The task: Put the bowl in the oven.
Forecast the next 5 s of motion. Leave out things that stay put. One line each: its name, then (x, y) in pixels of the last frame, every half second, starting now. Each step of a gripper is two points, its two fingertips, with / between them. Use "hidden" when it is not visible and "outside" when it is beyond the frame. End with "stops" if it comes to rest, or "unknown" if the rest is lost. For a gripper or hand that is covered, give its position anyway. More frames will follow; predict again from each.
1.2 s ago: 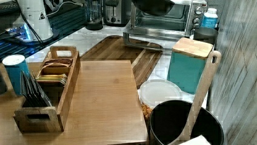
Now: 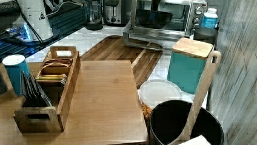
black bowl: (154, 18) (157, 15) (160, 12) (163, 9) (164, 10) (163, 12) (162, 16) (161, 18) stops
robot gripper: (151, 24)/(152, 21) (154, 22)/(155, 19) (158, 20)/(158, 17) (161, 18)/(161, 16) (161, 20)/(161, 17) (162, 21)/(162, 18) (163, 21)/(162, 19) stops

